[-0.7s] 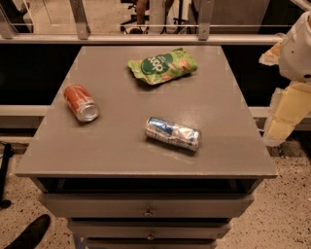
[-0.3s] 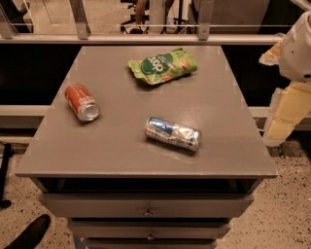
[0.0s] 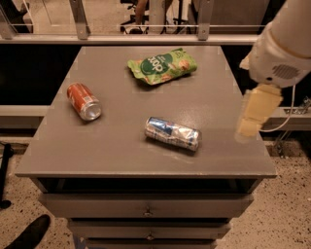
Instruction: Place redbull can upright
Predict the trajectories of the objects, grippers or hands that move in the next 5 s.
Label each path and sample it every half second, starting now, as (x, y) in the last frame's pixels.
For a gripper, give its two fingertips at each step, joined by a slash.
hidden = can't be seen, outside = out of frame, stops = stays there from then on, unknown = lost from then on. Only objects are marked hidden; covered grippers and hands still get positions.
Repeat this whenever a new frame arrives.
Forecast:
silver and blue Red Bull can: (173, 134) (173, 134) (173, 134) (173, 134) (173, 134) (174, 131) (177, 124) (182, 103) (186, 81) (188, 76) (190, 80)
robot gripper: (243, 140)/(241, 66) (206, 138)/(213, 72) (176, 140)/(189, 81) (155, 145)/(172, 91) (143, 152)/(161, 101) (149, 143)/(160, 111) (155, 128)/(163, 109) (160, 103)/(168, 85) (164, 78)/(173, 60) (172, 71)/(178, 54) (178, 76)/(185, 57)

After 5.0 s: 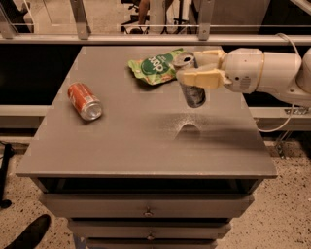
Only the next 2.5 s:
silver and blue Red Bull can: (190, 80) (192, 86) (193, 91) (193, 96) (195, 98) (196, 98)
robot gripper: (178, 76)/(185, 57) (183, 82)/(190, 64) (185, 87)/(192, 70) (186, 92)/(194, 75) (188, 97)/(196, 78) (190, 101)/(198, 79)

